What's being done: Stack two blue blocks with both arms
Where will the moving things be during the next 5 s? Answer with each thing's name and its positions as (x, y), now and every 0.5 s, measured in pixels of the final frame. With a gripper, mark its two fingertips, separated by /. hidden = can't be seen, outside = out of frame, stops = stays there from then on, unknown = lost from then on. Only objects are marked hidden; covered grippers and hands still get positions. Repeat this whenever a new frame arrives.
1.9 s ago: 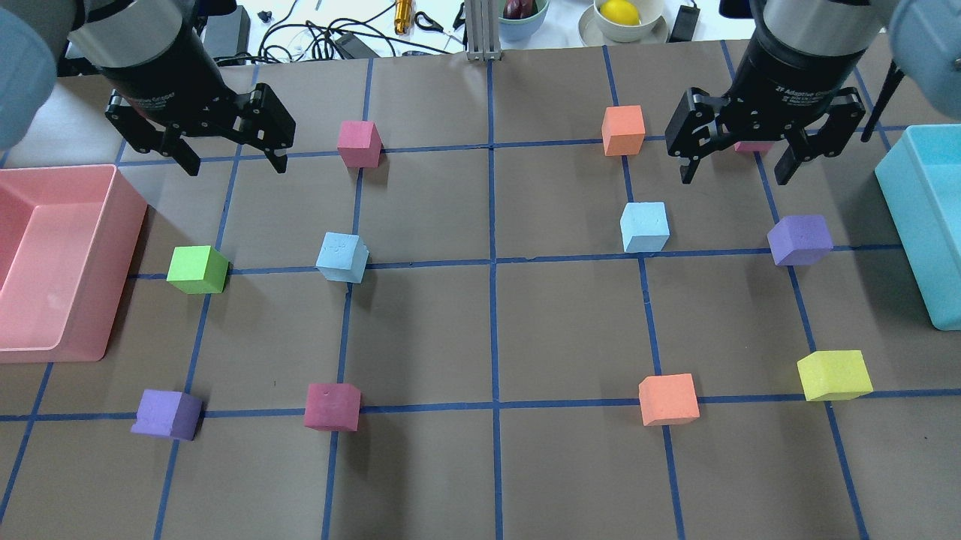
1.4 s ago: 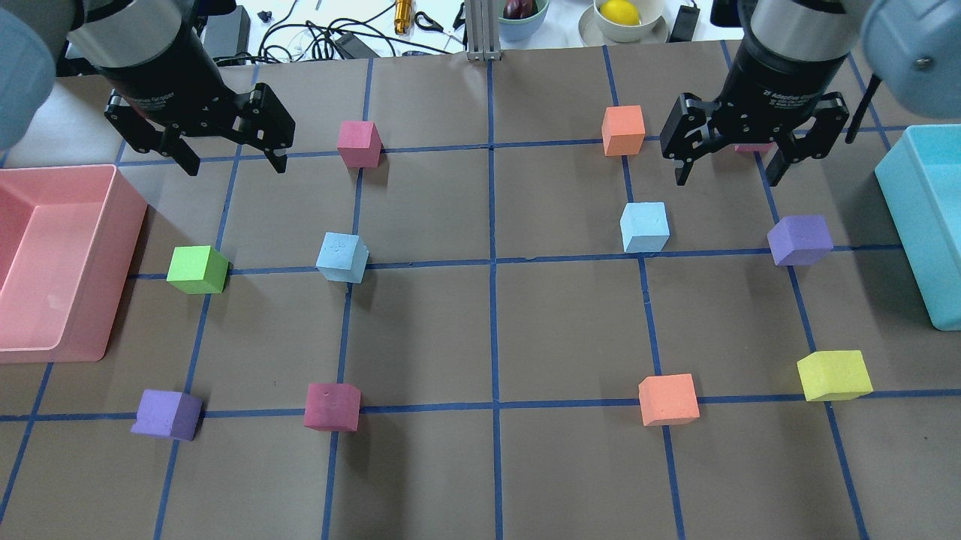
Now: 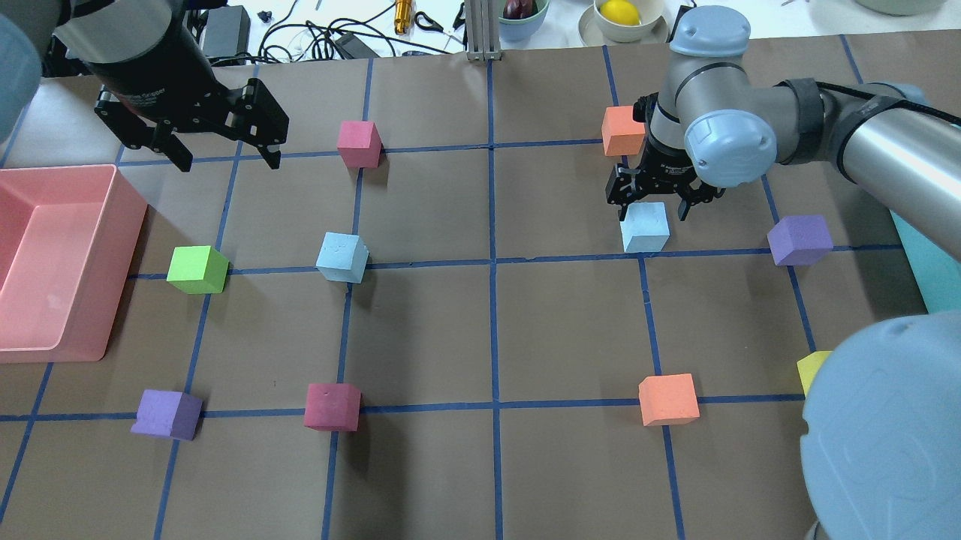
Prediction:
light blue block: (644, 226) (644, 226) (641, 224) (599, 233) (524, 266) (496, 292) (493, 302) stops
robot's right gripper: (625, 215)/(681, 215) (621, 226)/(674, 225) (630, 226)/(661, 225) (591, 225)/(624, 226) (505, 266)/(539, 268) (481, 291)/(514, 293) (481, 304)/(514, 306) (479, 304)/(511, 306) (472, 303)/(516, 304) (471, 284)/(526, 288) (529, 232)/(592, 237)

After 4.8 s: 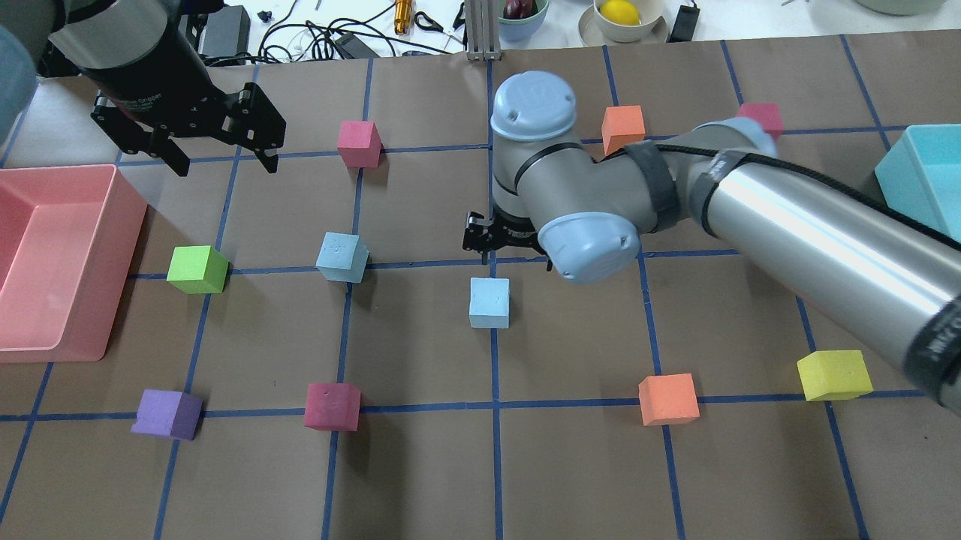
light blue block: (342, 256) (342, 256) (342, 256) (342, 256) (342, 256) (342, 256) (348, 252) (375, 253) (428, 267) (478, 281) (484, 282)
robot's left gripper: (190, 170)/(272, 166) (190, 170)/(271, 166) (212, 182)/(289, 179) (267, 207)/(330, 204) (296, 231)/(350, 236) (311, 253)/(361, 258) (326, 255)/(359, 258) (357, 243)/(387, 244) (433, 256)/(466, 254) (461, 281)/(494, 279) (472, 286)/(500, 284)
robot's right gripper: (492, 259)/(550, 264) (567, 218)/(634, 221) (634, 202)/(710, 200) (666, 193)/(746, 192) (678, 190)/(758, 191) (681, 190)/(762, 191) (681, 194)/(763, 195) (681, 194)/(763, 194) (681, 192)/(763, 192) (681, 191)/(763, 192) (675, 174)/(756, 176)

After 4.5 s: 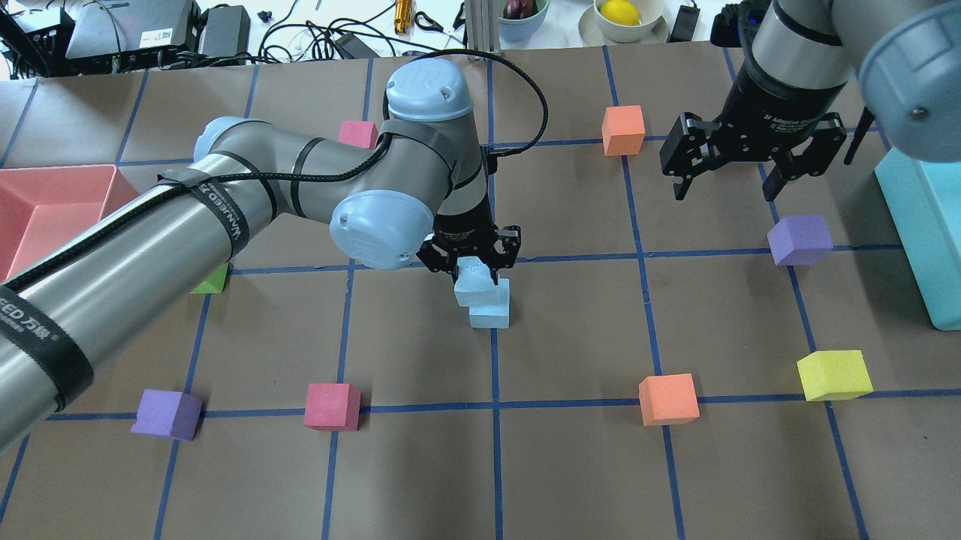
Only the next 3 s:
robot's left gripper: (460, 280)/(493, 278) (471, 286)/(500, 284) (464, 284)/(512, 282) (449, 263)/(511, 259) (375, 242)/(448, 237) (276, 207)/(357, 201) (261, 200)/(342, 192)
robot's right gripper: (681, 192)/(763, 193) (675, 175)/(756, 177) (679, 167)/(758, 167) (684, 172)/(765, 172) stops

